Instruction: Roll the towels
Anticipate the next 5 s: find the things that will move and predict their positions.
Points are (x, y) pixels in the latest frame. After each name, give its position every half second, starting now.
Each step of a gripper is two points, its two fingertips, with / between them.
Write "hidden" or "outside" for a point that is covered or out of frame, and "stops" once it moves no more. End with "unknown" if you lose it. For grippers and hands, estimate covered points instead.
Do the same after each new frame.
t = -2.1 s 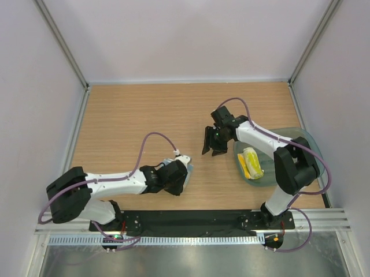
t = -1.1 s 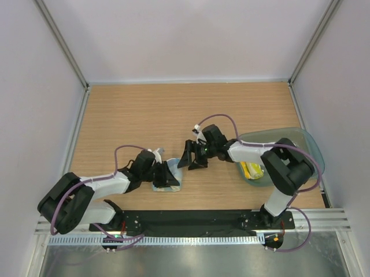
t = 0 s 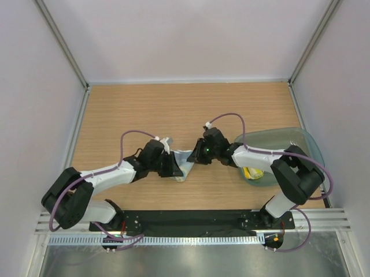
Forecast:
light blue patterned towel: (181, 164) (194, 166) (194, 161) (192, 161) (192, 162) (192, 166) (192, 166) (188, 166) (181, 171) (167, 171) (162, 174)
robot's left gripper: (180, 175)/(182, 174) (187, 181)/(193, 182) (183, 175)/(194, 182) (195, 172)/(205, 181) (196, 168)/(205, 177) (200, 178)/(208, 186) (201, 180)/(202, 181) (194, 179)/(195, 180) (187, 181)/(188, 181) (169, 179)/(170, 179) (164, 188)/(164, 187)
robot's right gripper: (189, 160)/(191, 160) (203, 161)/(205, 162) (204, 160)/(206, 161) (203, 161)/(206, 161) (203, 161)/(205, 162) (201, 163)/(203, 164) (204, 163)/(207, 164) (213, 158)/(224, 162) (218, 151)/(228, 155) (206, 150)/(215, 154) (180, 166)/(188, 168)

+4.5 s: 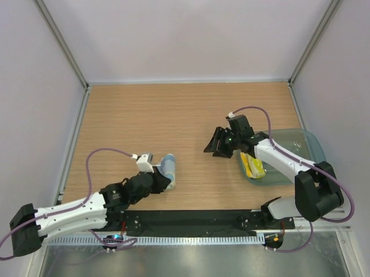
light blue patterned towel: (166, 171) (162, 174) (158, 177) (157, 177) (165, 175) (185, 171) (190, 169) (191, 169) (192, 170) (193, 169) (190, 166)
robot's left gripper: (169, 179)/(170, 179) (163, 188)/(164, 187) (161, 188)/(162, 187) (160, 188)/(161, 187) (162, 187)/(166, 185) (176, 169)/(190, 172) (193, 176)/(204, 184) (195, 176)/(207, 187) (195, 178)/(202, 184) (187, 179)/(188, 180) (186, 176)/(187, 176)
robot's right gripper: (204, 151)/(213, 155) (179, 167)/(186, 169) (166, 172)/(172, 173) (158, 173)/(163, 174) (168, 171)/(169, 171) (193, 168)/(195, 168) (197, 167)/(198, 167) (197, 168)/(198, 168) (196, 168)/(198, 169) (195, 159)/(209, 163) (195, 142)/(208, 147)

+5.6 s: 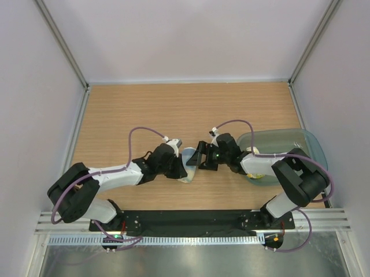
light blue patterned towel: (187, 165) (186, 165) (184, 162) (238, 140) (250, 159) (238, 158) (225, 157) (218, 157) (220, 159) (222, 162) (222, 163)
translucent green plastic bin: (282, 156) (282, 156) (282, 156) (282, 156) (281, 157) (263, 159) (242, 161) (230, 162) stops
rolled yellow towel: (253, 163) (253, 163) (253, 163) (253, 163) (252, 164) (235, 162) (214, 160) (202, 158) stops
robot's left gripper: (185, 174)/(186, 174) (185, 174)/(186, 174) (176, 174)/(186, 175) (166, 166)/(178, 168) (156, 165)/(169, 168) (152, 164)/(166, 167) stops
robot's right gripper: (187, 164)/(199, 167) (183, 166)/(187, 167) (184, 162)/(187, 162) (239, 139)/(243, 140) (251, 159)/(256, 159) (207, 153)/(211, 154) (213, 148)/(216, 149) (217, 161)/(219, 162) (215, 159)/(222, 163) (223, 161)/(238, 168) (221, 157)/(234, 162)

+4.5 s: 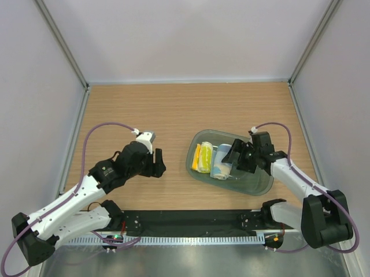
light blue patterned towel: (222, 162) (222, 163) (221, 163) (220, 163) (231, 163) (242, 165) (252, 165) stops
translucent green plastic bin: (230, 162) (230, 162) (230, 162) (231, 162) (240, 161) (252, 162) (261, 162) stops
rolled yellow towel: (202, 158) (202, 158) (202, 157) (203, 157) (211, 159) (222, 164) (231, 163) stops
robot's left gripper: (152, 165)/(165, 167) (152, 165)/(165, 168) (163, 164)/(176, 166) (176, 155)/(188, 156) (182, 158)/(192, 158) (197, 164)/(207, 164) (204, 160)/(215, 160) (164, 141)/(183, 145) (109, 149)/(132, 146) (100, 145)/(119, 139) (110, 140)/(129, 137)
robot's right gripper: (223, 161)/(237, 167) (221, 157)/(235, 162) (218, 163)/(221, 163) (215, 164)/(217, 164) (223, 150)/(227, 151) (228, 149)/(233, 149) (229, 144)/(245, 146) (229, 146)/(250, 148) (223, 145)/(243, 145) (214, 141)/(232, 140) (216, 142)/(233, 139)

